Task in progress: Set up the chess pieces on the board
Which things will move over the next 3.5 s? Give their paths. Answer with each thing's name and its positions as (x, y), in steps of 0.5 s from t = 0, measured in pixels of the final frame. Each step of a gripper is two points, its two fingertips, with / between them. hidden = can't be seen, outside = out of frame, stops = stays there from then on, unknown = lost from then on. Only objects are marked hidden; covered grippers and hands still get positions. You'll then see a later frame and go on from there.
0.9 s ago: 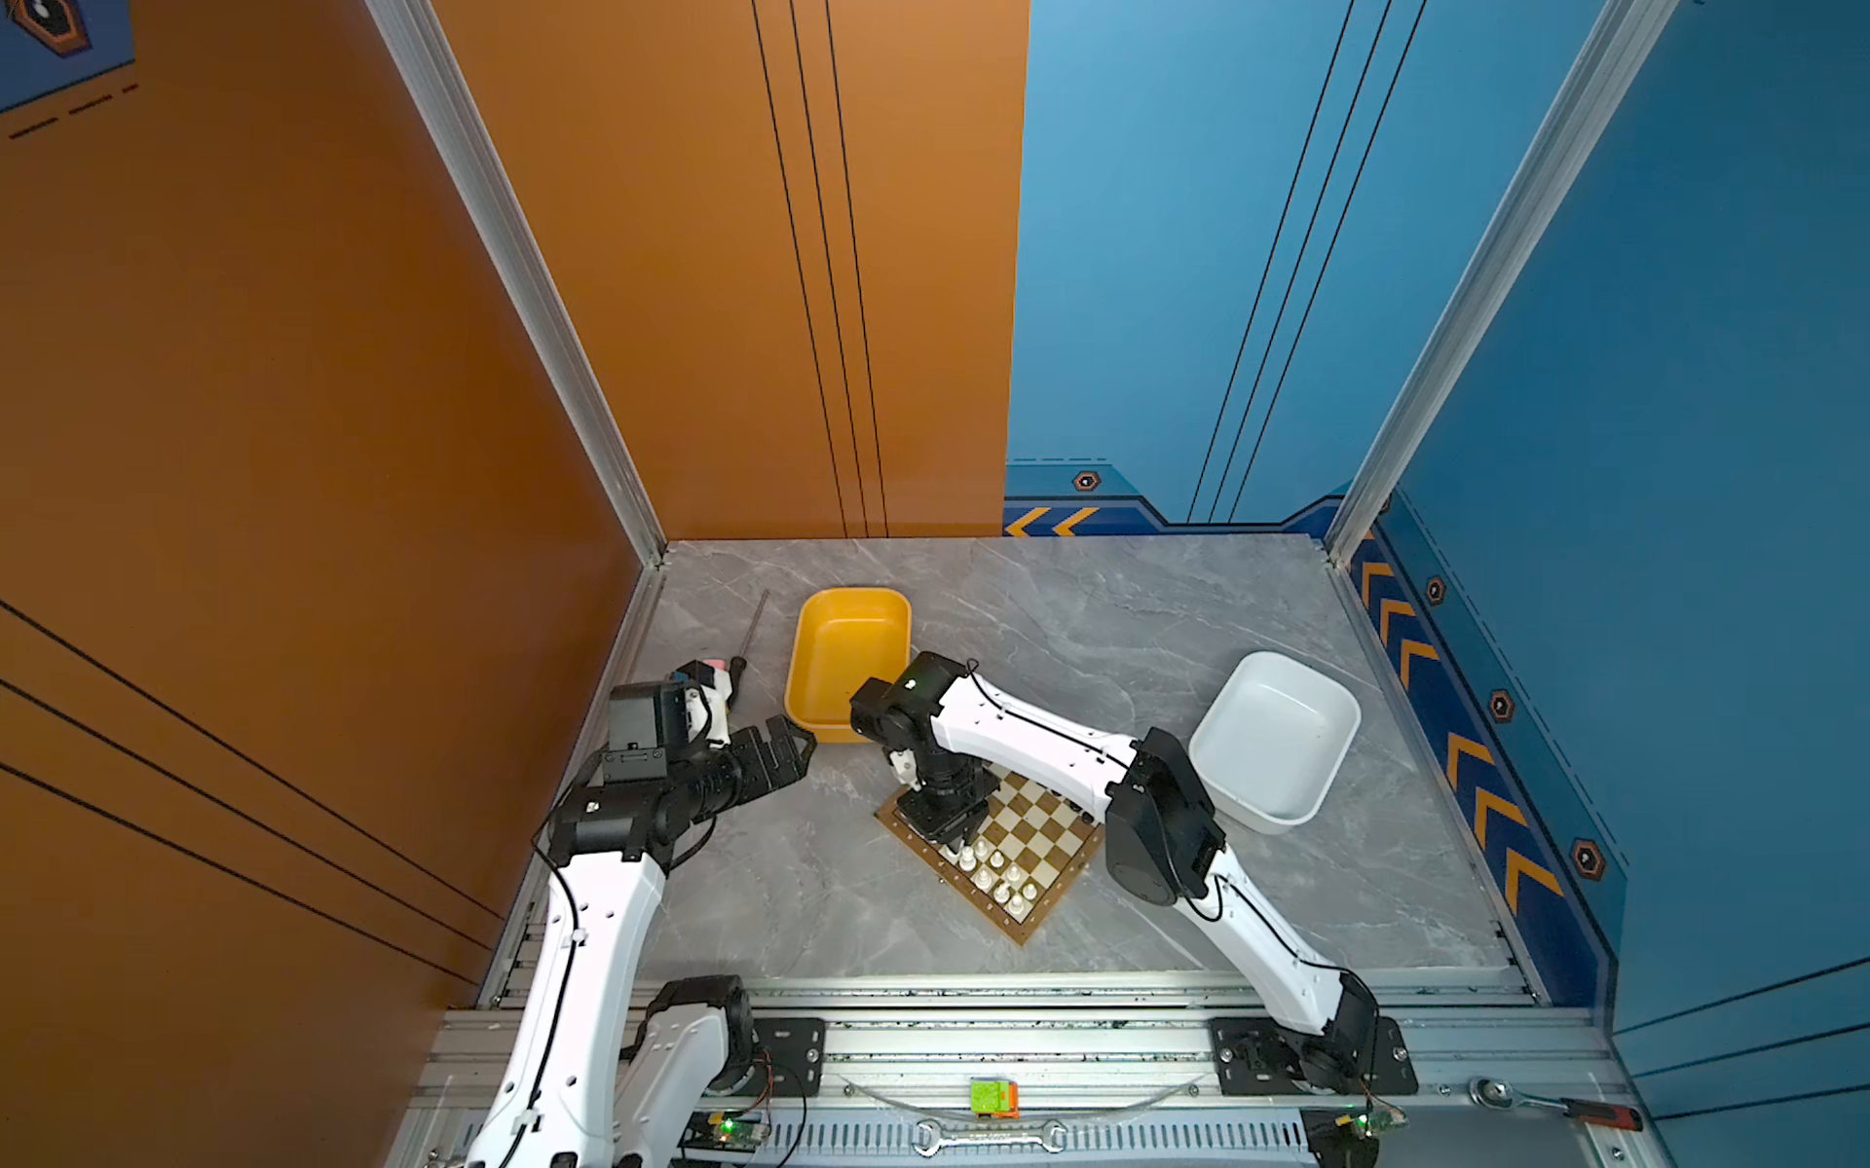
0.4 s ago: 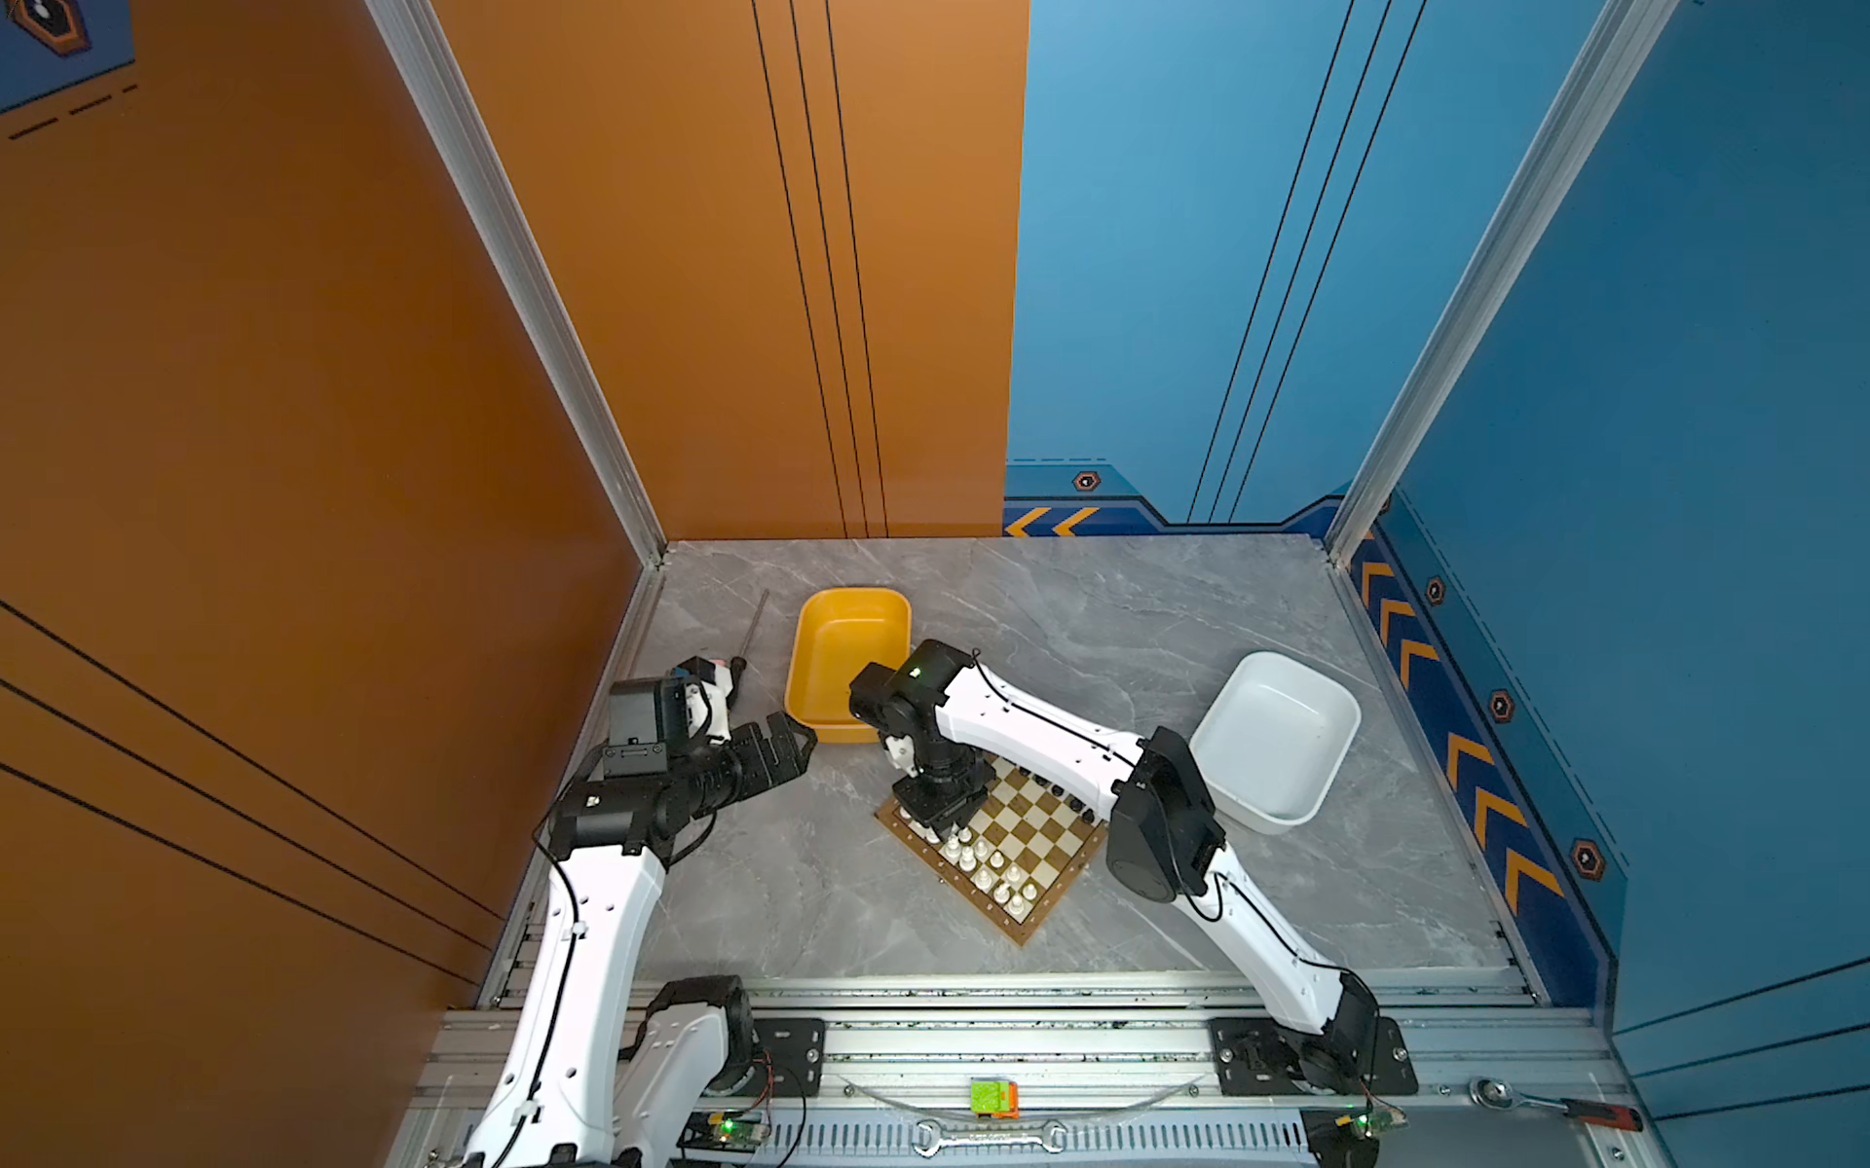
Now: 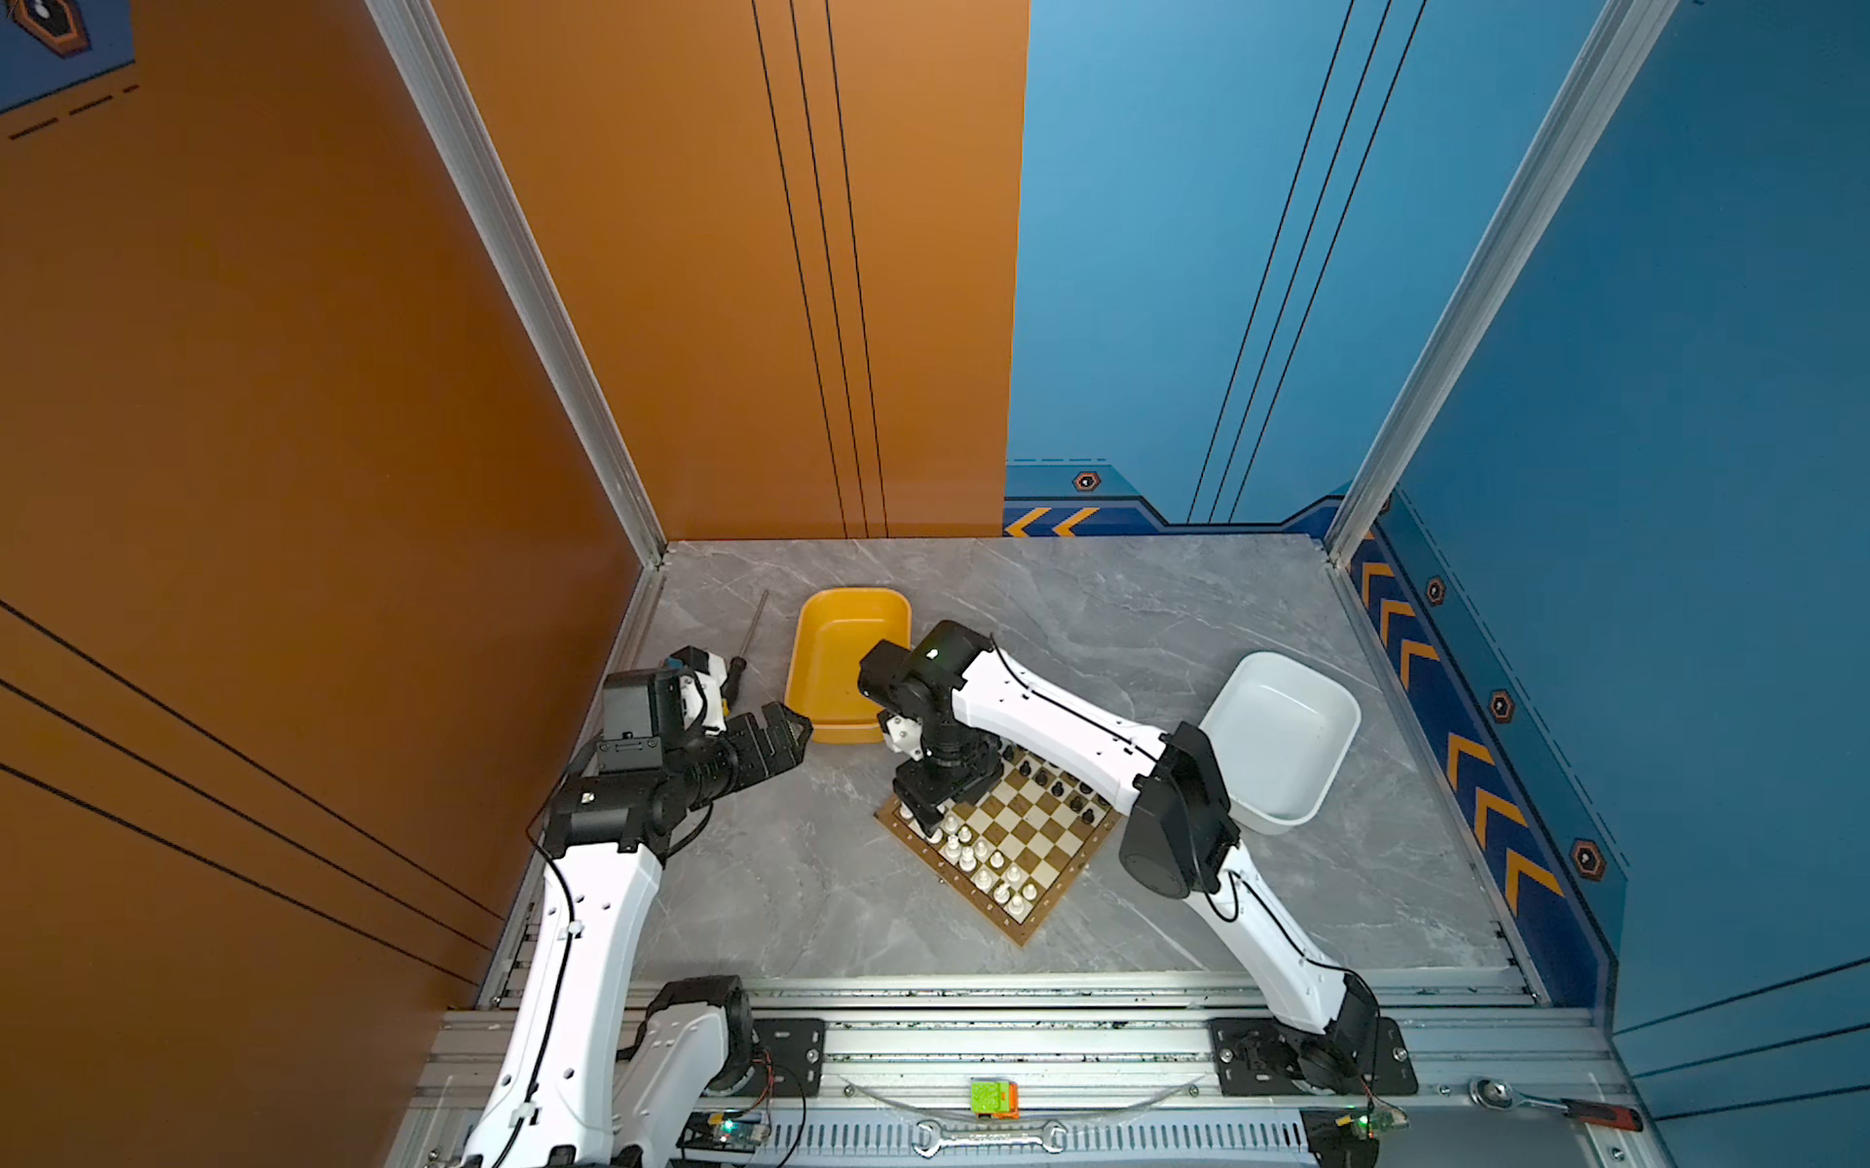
robot's left gripper: (744, 755)/(808, 726) (690, 705)/(765, 682) (698, 685)/(773, 672) (711, 726)/(783, 717) (728, 707)/(798, 701) stops
robot's right gripper: (929, 830)/(971, 801) (1055, 713)/(1126, 674) (1207, 704)/(1290, 697) (1230, 713)/(1312, 714) (1242, 704)/(1319, 716) (1216, 711)/(1289, 720) stops

